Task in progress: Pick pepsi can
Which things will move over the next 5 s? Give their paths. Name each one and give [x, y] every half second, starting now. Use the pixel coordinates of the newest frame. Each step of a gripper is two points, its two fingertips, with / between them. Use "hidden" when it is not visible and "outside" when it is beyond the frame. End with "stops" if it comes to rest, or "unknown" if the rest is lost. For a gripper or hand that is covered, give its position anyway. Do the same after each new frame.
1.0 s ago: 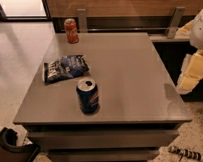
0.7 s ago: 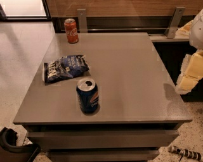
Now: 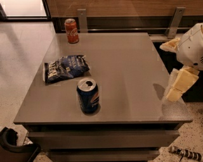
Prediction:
robot gripper: [164, 103]/[161, 47] [146, 112]/[139, 60] [133, 113]/[124, 62] [123, 109]/[114, 58] [114, 109]/[109, 60] [106, 112]/[106, 65] [99, 114]/[101, 70] [93, 114]/[94, 72] [85, 110]/[87, 76] [82, 103]/[86, 79] [81, 102]/[85, 80]

